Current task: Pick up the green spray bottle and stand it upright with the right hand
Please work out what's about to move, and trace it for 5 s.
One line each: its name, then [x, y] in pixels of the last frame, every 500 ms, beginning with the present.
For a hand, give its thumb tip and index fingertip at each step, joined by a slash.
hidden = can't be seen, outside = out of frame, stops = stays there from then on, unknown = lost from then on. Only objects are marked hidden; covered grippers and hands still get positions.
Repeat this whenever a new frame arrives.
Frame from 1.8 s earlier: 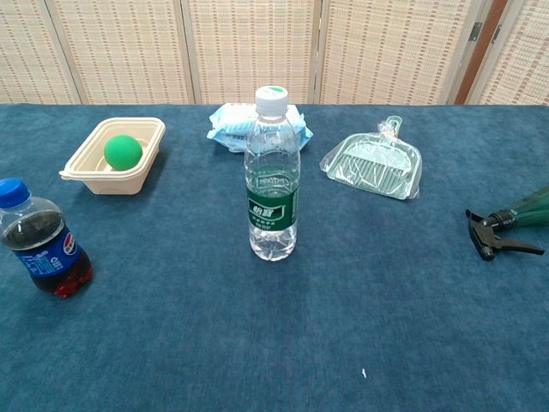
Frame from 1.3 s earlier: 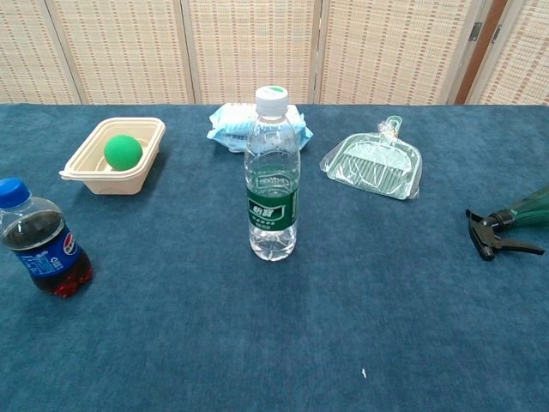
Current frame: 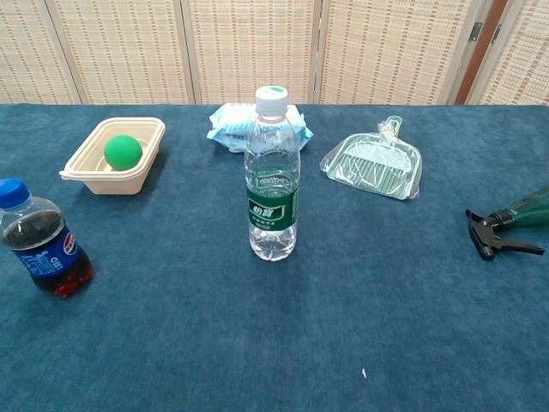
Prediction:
right robot hand: outside outside [547, 215]/[534, 151] [547, 220]/[513, 162] [547, 227]/[498, 174] [547, 229]/[495, 179] [547, 229]/[502, 188] [546, 226]/[508, 194] [547, 226]/[517, 197] [547, 227]/[533, 198] [547, 227]/[539, 201]

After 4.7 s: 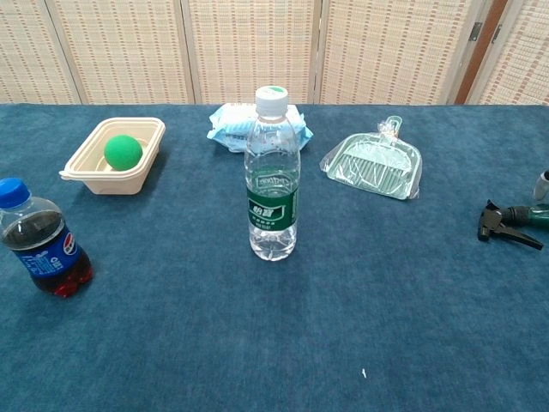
green spray bottle: [543, 219] [542, 219] [538, 216] [538, 182] [546, 122] hidden hidden hidden [545, 202] [542, 218] [539, 228]
right robot hand: [547, 227]/[537, 198] [547, 227]/[540, 203] [547, 224]/[536, 201] [547, 191]/[537, 166] outside outside outside outside outside outside outside

